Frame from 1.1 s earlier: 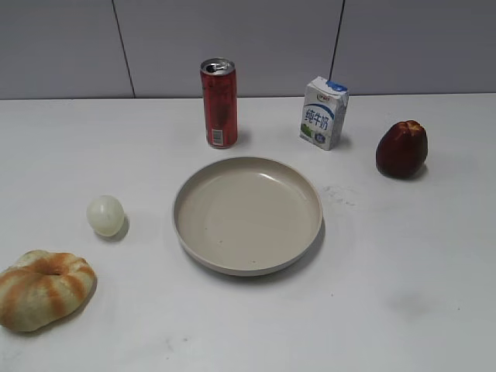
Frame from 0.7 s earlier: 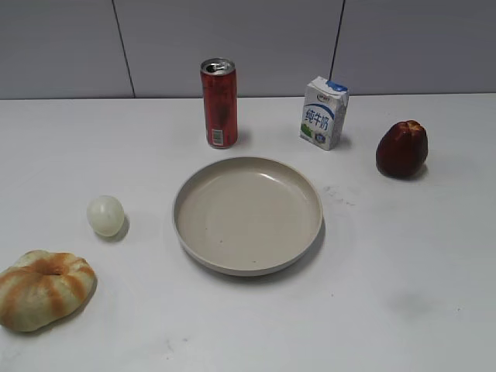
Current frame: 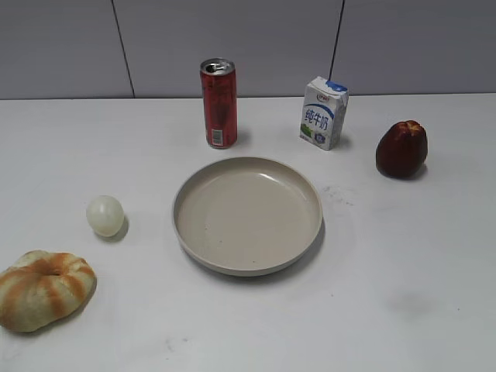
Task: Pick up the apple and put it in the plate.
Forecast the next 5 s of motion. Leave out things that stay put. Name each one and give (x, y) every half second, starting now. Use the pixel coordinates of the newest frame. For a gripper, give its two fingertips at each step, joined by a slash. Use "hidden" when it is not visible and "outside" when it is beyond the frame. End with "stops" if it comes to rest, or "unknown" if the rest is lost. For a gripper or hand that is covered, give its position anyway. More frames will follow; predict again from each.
dark red apple: (402, 150) (402, 150) (402, 150) (405, 140) (408, 130) (371, 143) (284, 185) (255, 201) stops
robot's right gripper: outside outside (427, 83)/(472, 86) (390, 122)/(427, 124) (393, 137)/(429, 139) (343, 98)/(381, 94) (235, 168)/(271, 156) (233, 192)/(272, 178) (319, 71)/(357, 67) (432, 92)/(478, 95) outside

